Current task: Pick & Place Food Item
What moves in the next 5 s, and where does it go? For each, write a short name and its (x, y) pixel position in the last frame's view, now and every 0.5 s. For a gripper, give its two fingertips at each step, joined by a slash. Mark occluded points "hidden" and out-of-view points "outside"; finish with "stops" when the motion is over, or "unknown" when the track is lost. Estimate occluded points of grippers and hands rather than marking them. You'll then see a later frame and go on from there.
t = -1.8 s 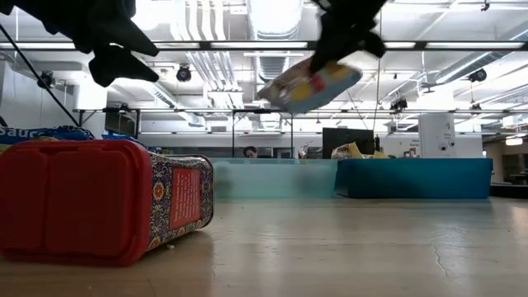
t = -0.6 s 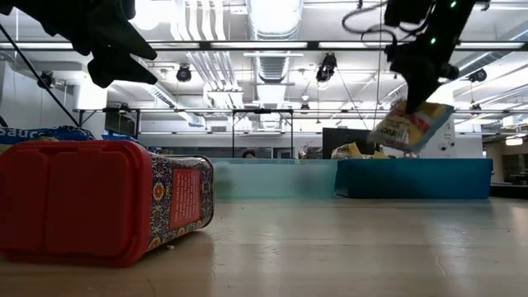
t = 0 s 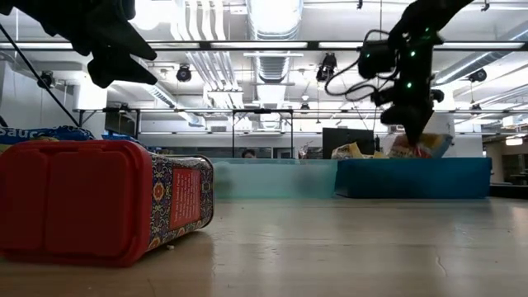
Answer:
yellow and blue snack bag: (417, 150) (417, 150) (416, 151) (411, 155) (404, 156) (401, 157) stops
robot's left gripper: (156, 81)/(155, 57) (156, 81)/(155, 57) (156, 81)/(155, 57) (156, 81)/(155, 57) (156, 81)/(155, 57) (156, 81)/(155, 57) (156, 81)/(155, 57) (156, 81)/(155, 57) (156, 81)/(155, 57) (159, 78)/(158, 53) (126, 103)/(121, 74)
robot's right gripper: (412, 143)/(412, 143) (406, 150)/(406, 150) (407, 145)/(407, 145) (399, 156)/(399, 156) (391, 157)/(394, 155) (390, 148)/(397, 145) (389, 129)/(397, 127) (381, 98)/(384, 104) (345, 45)/(345, 66) (309, 112)/(317, 127) (297, 92)/(306, 112)

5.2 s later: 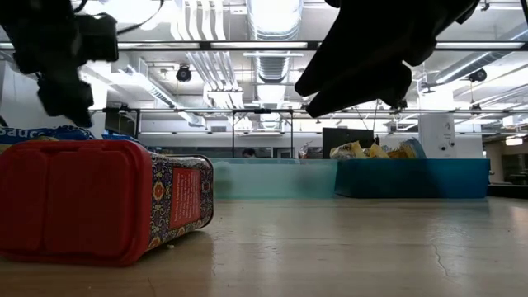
green packet: hidden hidden hidden hidden hidden hidden hidden hidden (18, 59) (68, 93) (117, 126)
robot's left gripper: (87, 127)/(78, 99) outside outside outside outside outside outside outside outside (120, 56)/(119, 55) (136, 118)/(137, 118)
robot's right gripper: (299, 96)/(308, 115) (303, 98)/(311, 117) (307, 98)/(315, 117) (312, 98)/(318, 117) (315, 99)/(320, 118) (318, 103)/(322, 120) (319, 104)/(323, 121) (321, 103)/(324, 120) (311, 100)/(319, 116) stops

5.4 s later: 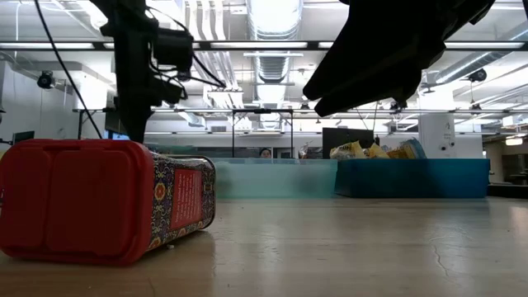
robot's left gripper: (138, 149)/(138, 149) (126, 159)/(126, 159) (108, 171)/(107, 171) (107, 174)/(107, 174) (101, 176)/(101, 175) (109, 175)/(109, 174) (110, 176)/(110, 175) (116, 177)/(117, 175) (115, 177)/(117, 175) (107, 151)/(107, 146) (108, 122)/(103, 112)

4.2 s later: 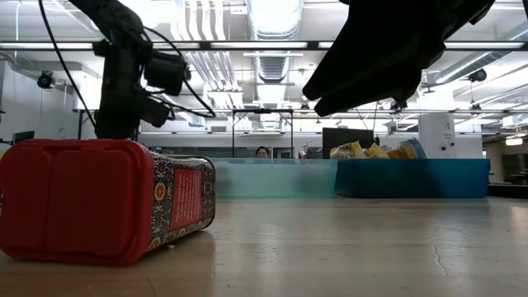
robot's left gripper: (111, 169)/(113, 167) (109, 140)/(107, 133) (103, 117)/(92, 106) (95, 113)/(81, 99) (76, 144)/(56, 135) (84, 150)/(63, 146) (87, 167)/(65, 167) (87, 167)/(67, 166) (80, 170)/(60, 165) (87, 178)/(58, 173) (79, 202)/(41, 211)
robot's right gripper: (308, 99)/(317, 114) (308, 98)/(317, 113) (306, 97)/(315, 112) outside/(331, 31) outside outside outside outside outside outside outside

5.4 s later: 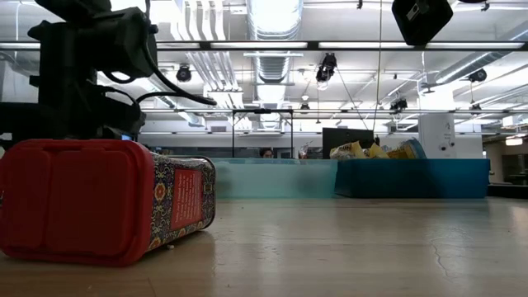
glass spice jar: hidden hidden (116, 139) (175, 53) (182, 41) (178, 33) (175, 31) (172, 29) (182, 12) (189, 7) (191, 4)
robot's left gripper: (79, 201)/(46, 208) (74, 200)/(43, 205) (89, 163)/(60, 158) (144, 93)/(131, 52) (144, 72)/(140, 17) (136, 69)/(129, 10) (130, 64)/(123, 3) (129, 63)/(122, 1) (140, 48)/outside (146, 42)/outside (152, 38)/outside
robot's right gripper: outside outside outside (341, 6)/(330, 10) (269, 6)/outside outside outside (221, 5)/outside (216, 33)/outside (219, 46)/outside (215, 39)/outside

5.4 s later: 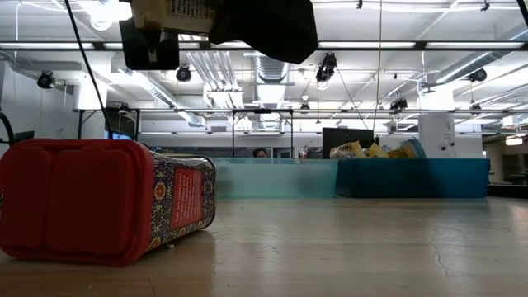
glass spice jar: (193, 2) (201, 3) (209, 15) (220, 32) (235, 47) (272, 10) (299, 7) (280, 6) (249, 2) stops
robot's left gripper: (151, 37)/outside (146, 56)/outside (140, 70)/(127, 27) (119, 88)/(85, 67) (141, 65)/(97, 36) (148, 51)/(106, 15) (179, 23)/outside (206, 30)/outside (210, 9)/outside outside (227, 3)/outside
robot's right gripper: (215, 35)/outside (212, 32)/outside (228, 49)/(244, 20) (215, 53)/(242, 41) (231, 64)/(257, 61) (271, 12)/(292, 28) outside/(311, 21) outside/(260, 35) outside/(230, 29) outside/(225, 9) outside/(224, 6)

